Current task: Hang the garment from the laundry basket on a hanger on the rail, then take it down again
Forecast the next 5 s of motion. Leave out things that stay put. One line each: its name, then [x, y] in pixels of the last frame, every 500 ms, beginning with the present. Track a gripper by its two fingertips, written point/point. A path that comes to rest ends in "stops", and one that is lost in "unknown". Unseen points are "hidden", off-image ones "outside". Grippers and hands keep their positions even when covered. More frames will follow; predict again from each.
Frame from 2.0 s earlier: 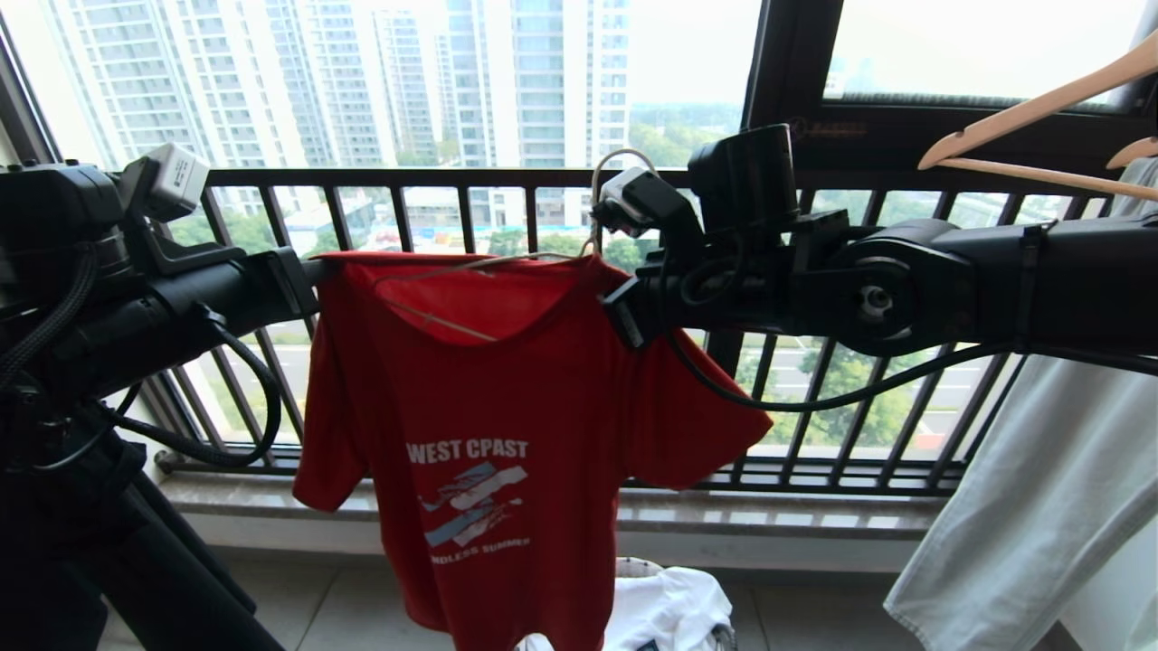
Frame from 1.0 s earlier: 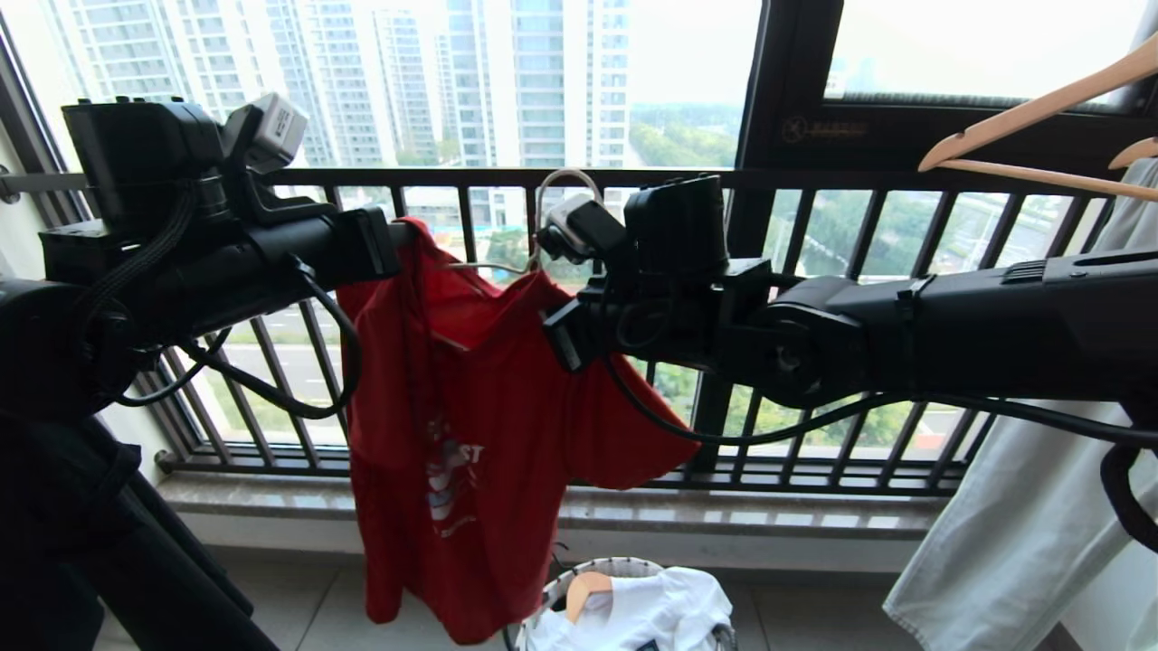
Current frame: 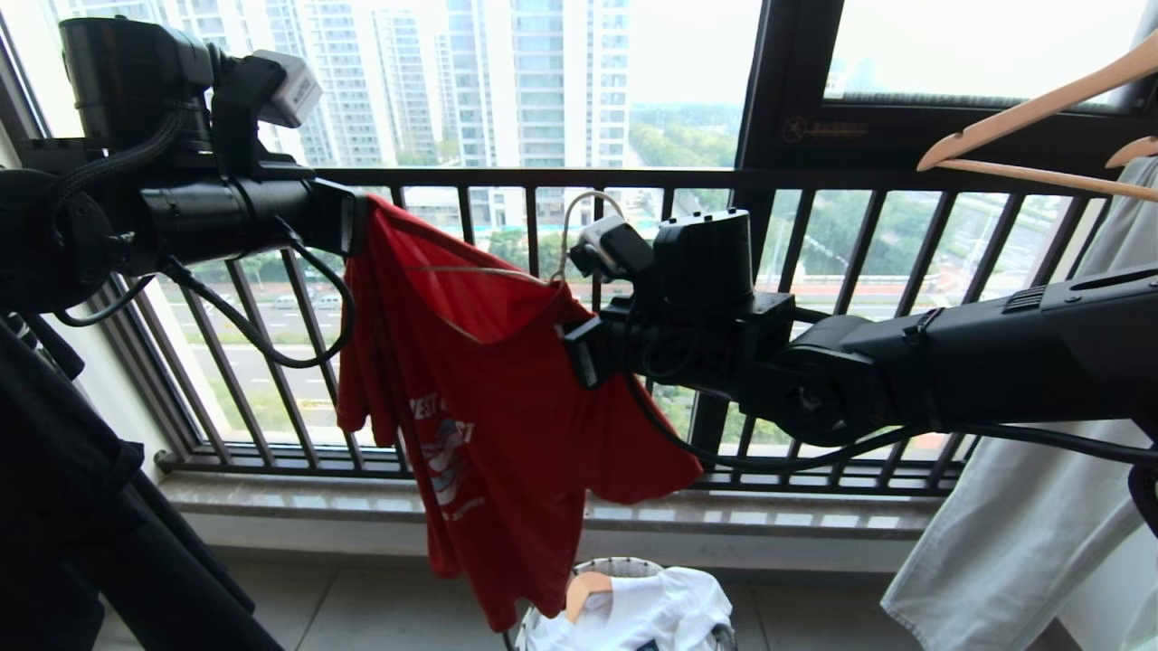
red printed t-shirt: [496, 398] [488, 395] [485, 385] [495, 381] [485, 380] [498, 372] [505, 377] [514, 378] [524, 379] [530, 385] [536, 391]
thin wire hanger: [543, 322] [543, 320] [539, 315] [538, 311] [539, 304] [541, 298] [541, 292] [544, 285] [548, 279] stops
robot's left gripper: [369, 201]/[372, 202] [356, 180]/[359, 181] [377, 175]/[380, 176] [416, 178]/[419, 179] [423, 154]/[426, 155] [464, 156]/[467, 157] [487, 155]/[490, 155] [492, 156]/[496, 156] [519, 174]/[523, 174] [538, 175]/[542, 176] [521, 173]/[562, 179]
robot's right gripper: [562, 331]/[567, 327] [559, 333]/[564, 329] [552, 330]/[557, 327] [546, 330]/[551, 327] [549, 320]/[555, 318] [546, 313]/[551, 310] [543, 307]/[548, 305] [550, 294]/[555, 293] [551, 293]/[557, 291] [559, 284]/[565, 283] [560, 284]/[565, 282]

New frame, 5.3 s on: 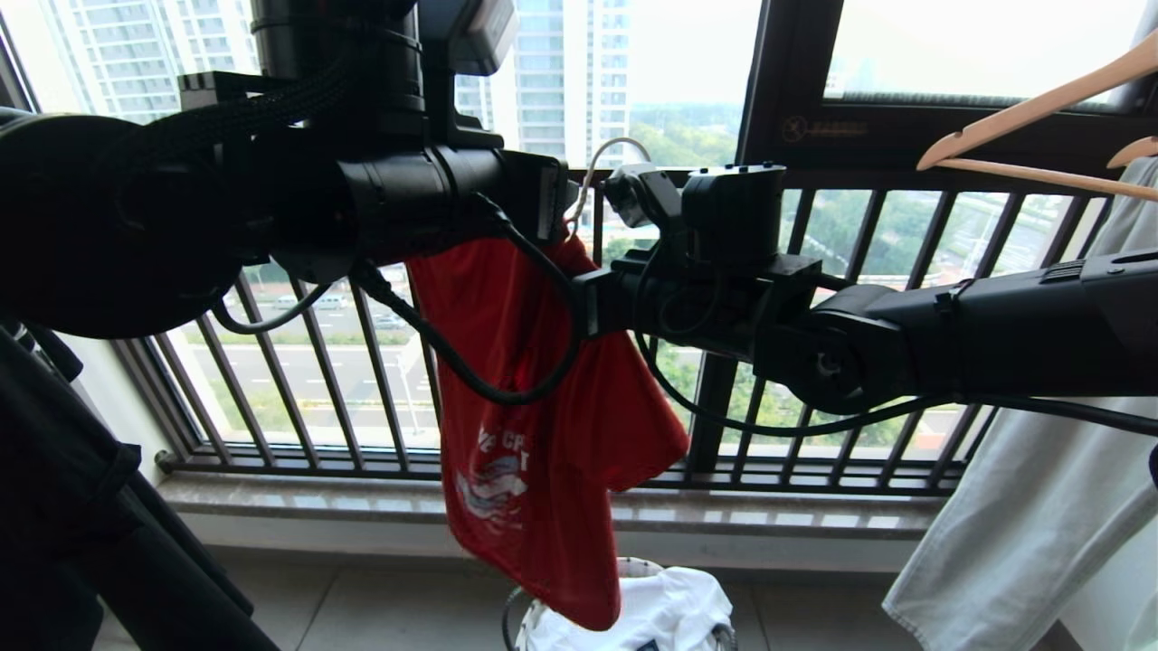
red printed t-shirt: [539, 394] [538, 401] [528, 404] [518, 407] [514, 435] [511, 456] [509, 455] [508, 448] stops
thin wire hanger: [555, 271] [554, 271] [544, 286] [533, 303] [532, 328] [531, 345] [530, 341] [534, 330] [544, 320] stops
robot's left gripper: [507, 171]/[577, 182] [458, 172]/[543, 184] [379, 171]/[382, 171] [380, 235]/[383, 237] [423, 266]/[431, 277] [421, 266]/[449, 318] [440, 273]/[475, 336] [458, 268]/[497, 332] [467, 284]/[506, 346] [480, 302]/[494, 324] [486, 308]/[492, 318]
robot's right gripper: [560, 284]/[565, 282] [560, 284]/[565, 282] [561, 288]/[566, 286] [550, 322]/[555, 319] [549, 357]/[553, 354] [547, 367]/[551, 364] [550, 364]/[554, 360] [555, 356]/[559, 352] [562, 345]/[566, 341] stops

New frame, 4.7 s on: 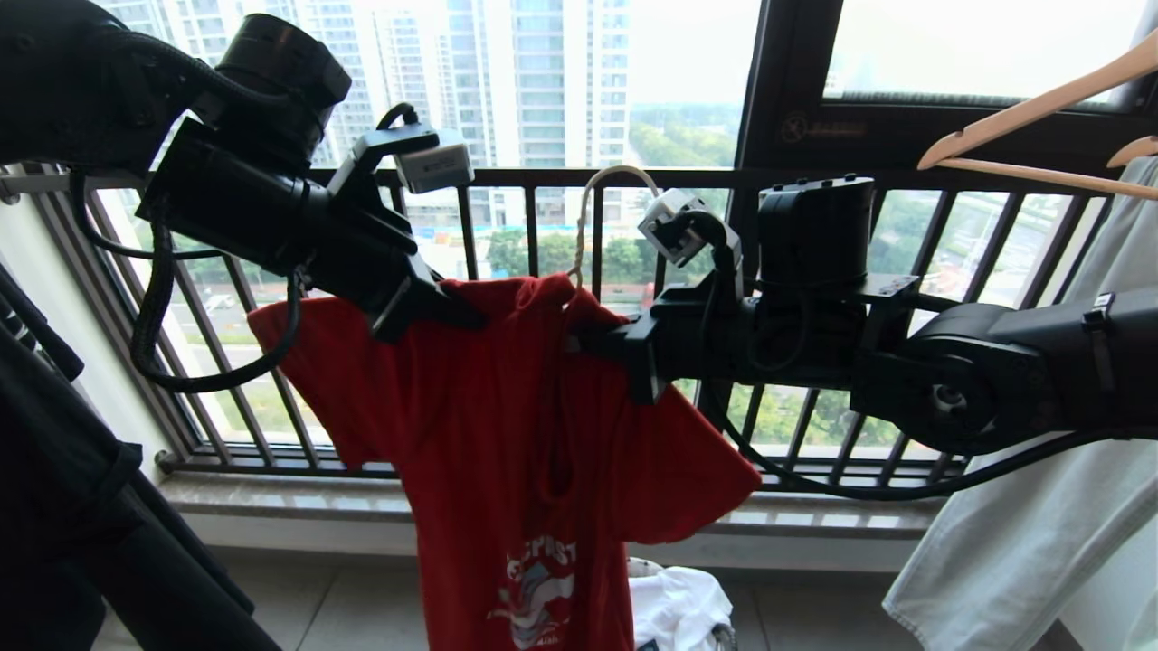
red printed t-shirt: [512, 445] [516, 443] [524, 438] [540, 437] [544, 436] [547, 435] [549, 430] [545, 417] [541, 403] stops
thin wire hanger: [550, 322] [553, 321] [559, 318] [568, 317] [567, 318] [567, 319] [565, 316] [559, 299] [554, 282] stops
robot's left gripper: [485, 309]/[491, 318] [487, 308]/[493, 318] [492, 312]/[496, 318] [514, 319]/[518, 323] [531, 318]/[535, 322] [518, 312]/[522, 316] [516, 303]/[521, 307] [511, 285]/[515, 289] [503, 269]/[508, 272] [498, 277]/[503, 281] [494, 281]/[499, 284]
robot's right gripper: [564, 340]/[569, 336] [559, 329]/[574, 316] [542, 337]/[584, 303] [539, 337]/[592, 297] [556, 331]/[612, 291] [564, 344]/[621, 301] [575, 331]/[635, 289] [609, 311]/[671, 267] [621, 303]/[684, 258] [651, 277]/[689, 253] [688, 250]/[690, 249]

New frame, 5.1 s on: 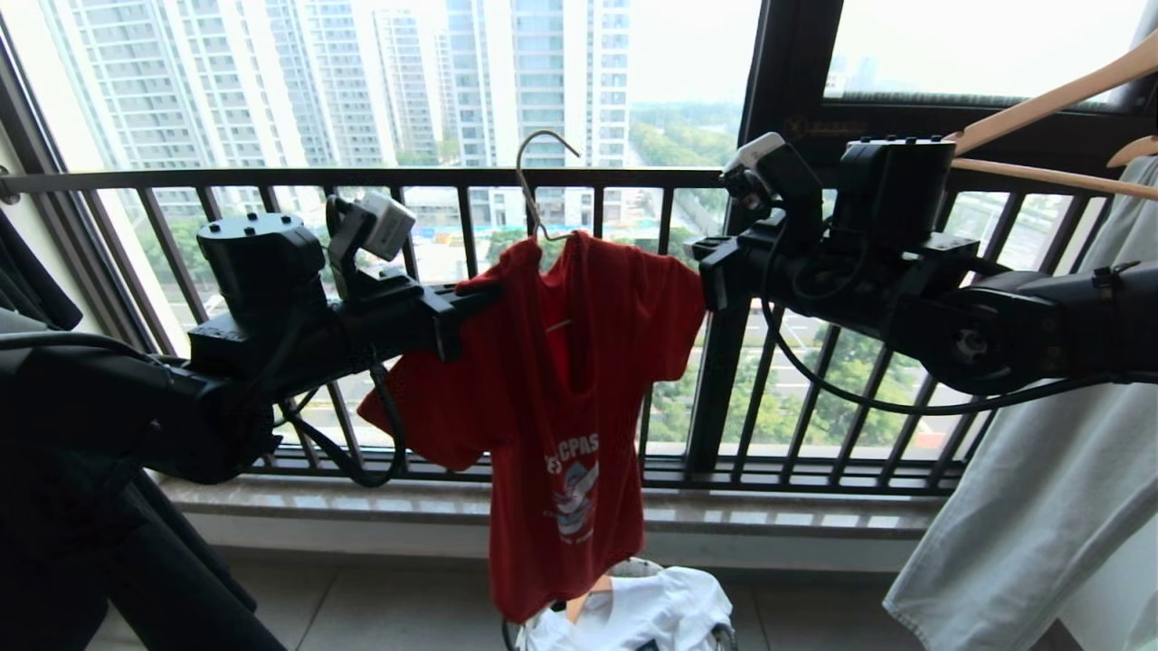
red printed t-shirt: [545, 401] [534, 401] [545, 401] [539, 399] [537, 398] [535, 400] [531, 404] [509, 420] [492, 432] [465, 433] [458, 438]
thin wire hanger: [545, 282] [544, 282] [541, 276] [541, 275] [541, 275] [540, 277] [538, 280] [518, 292] [498, 309] [475, 311] [466, 311]
robot's left gripper: [493, 283]/[498, 286] [494, 283]/[498, 286] [492, 277]/[496, 280] [492, 276]/[497, 279] [492, 277]/[497, 279] [492, 277]/[497, 279] [487, 282]/[492, 284] [465, 296]/[470, 298] [444, 312]/[449, 313] [421, 317]/[426, 318] [408, 324]/[413, 325]
robot's right gripper: [690, 249]/[691, 248] [691, 240]/[692, 239] [688, 239]/[689, 238] [687, 237]/[688, 236] [687, 236]/[688, 235] [686, 236]/[688, 235] [688, 236]/[689, 235] [703, 243]/[704, 243] [736, 253]/[738, 253] [746, 277]/[748, 276] [760, 290]/[762, 290]

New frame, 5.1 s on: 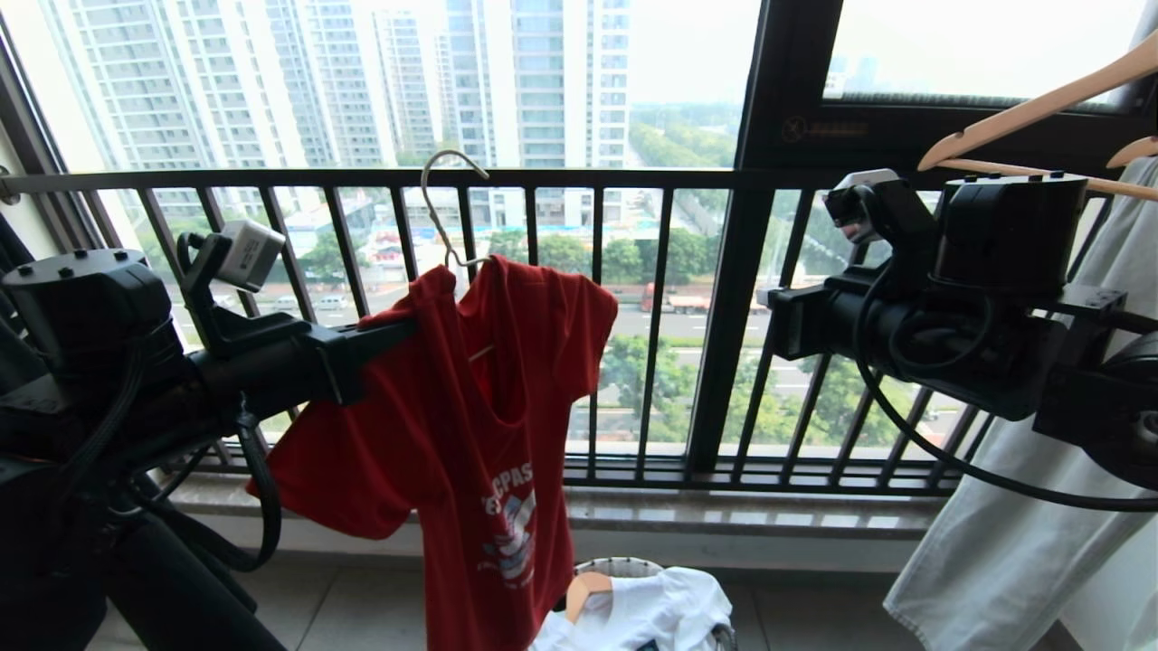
red printed t-shirt: [456, 439] [450, 438] [432, 441] [412, 445] [390, 451] [363, 461] [368, 467] [393, 474] [413, 483] [409, 489] [367, 489]
thin wire hanger: [463, 311] [456, 305] [441, 304] [424, 304] [406, 307] [385, 319] [395, 321] [426, 336] [446, 357] [441, 367] [394, 370]
robot's left gripper: [407, 319]/[412, 320] [404, 312]/[409, 313] [370, 318]/[375, 320] [340, 332]/[345, 334] [329, 332]/[334, 335] [307, 364]/[313, 367] [300, 340]/[304, 344] [333, 360]/[337, 365] [346, 378]/[350, 383] [351, 386]/[355, 391] [302, 387]/[307, 391]
robot's right gripper: [765, 298]/[767, 297] [791, 283]/[793, 283] [850, 275]/[852, 274] [901, 277]/[902, 277] [903, 277]/[905, 277] [904, 280]/[906, 279] [908, 281]/[911, 280] [915, 276]/[917, 276] [925, 269]/[927, 269] [934, 264]/[936, 263] [949, 251]/[951, 251]

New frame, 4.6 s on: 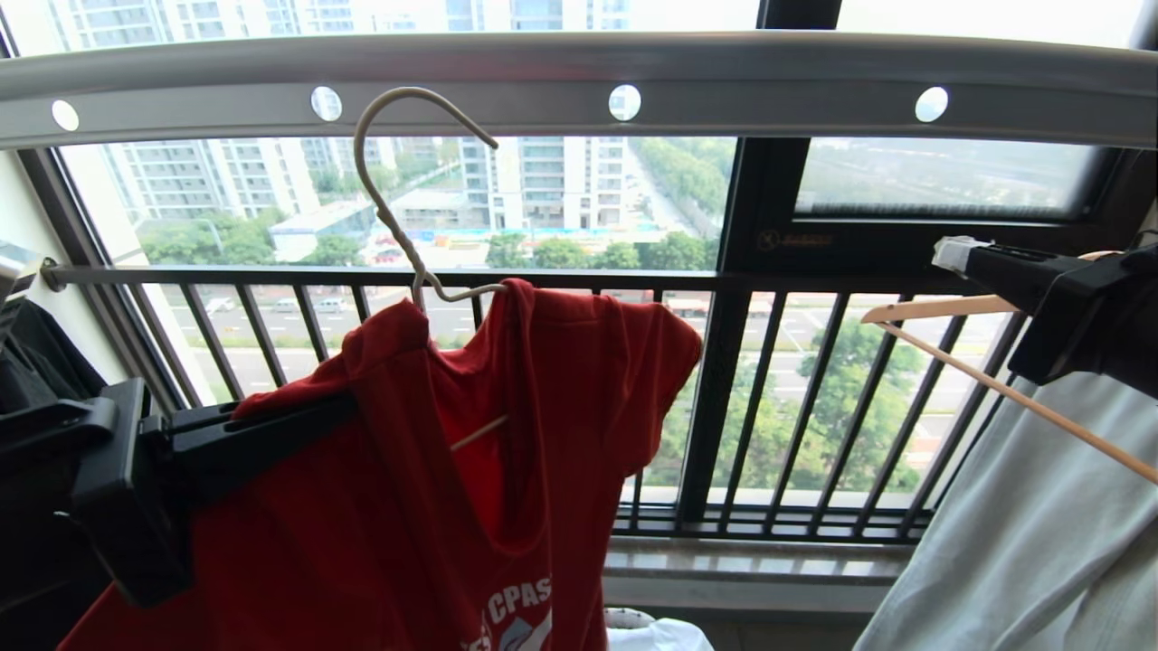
red printed t-shirt: [407, 490] [357, 489] [307, 488] [297, 478] [295, 463] [293, 448] [301, 440] [306, 437] [314, 431] [329, 439] [341, 447]
thin wire hanger: [440, 369] [382, 371] [324, 372] [313, 354] [309, 327] [305, 300] [312, 289] [319, 286] [327, 279] [344, 295] [354, 307]
robot's left gripper: [345, 386]/[350, 391] [287, 386]/[293, 390] [237, 403]/[244, 406] [206, 376]/[214, 377] [194, 325]/[203, 325] [234, 323]/[242, 323] [248, 303]/[256, 303] [255, 306]/[264, 306] [259, 296]/[267, 296] [288, 301]/[296, 302] [302, 317]/[310, 318]
robot's right gripper: [941, 259]/[943, 258] [949, 251]/[951, 250] [943, 256]/[945, 255] [937, 260]/[939, 259] [937, 259]/[939, 259] [937, 258]/[939, 257] [934, 260]/[936, 259] [932, 261]/[934, 260] [929, 262]/[931, 261] [909, 271]/[911, 270] [903, 276]/[905, 276]

